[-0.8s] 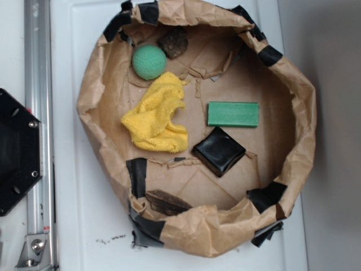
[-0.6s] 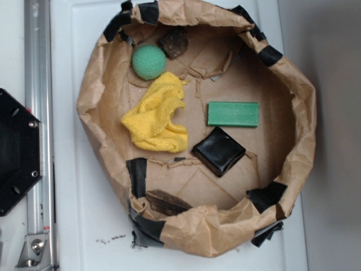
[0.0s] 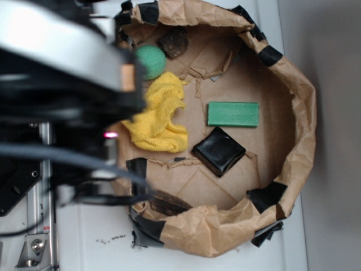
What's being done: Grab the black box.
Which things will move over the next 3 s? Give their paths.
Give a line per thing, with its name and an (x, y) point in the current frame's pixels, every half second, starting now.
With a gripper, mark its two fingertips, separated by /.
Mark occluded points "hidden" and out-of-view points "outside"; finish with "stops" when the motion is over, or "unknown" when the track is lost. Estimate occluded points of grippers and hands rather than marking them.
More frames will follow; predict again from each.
dark brown wood piece: (169, 204) (169, 204) (169, 204) (169, 204) (168, 209) (167, 216) (166, 220)
robot gripper: (93, 85)/(133, 85) (195, 99)/(242, 99) (199, 114)/(241, 114) (202, 130)/(240, 130) (207, 116)/(244, 116) (212, 95)/(249, 95) (214, 82)/(253, 82)

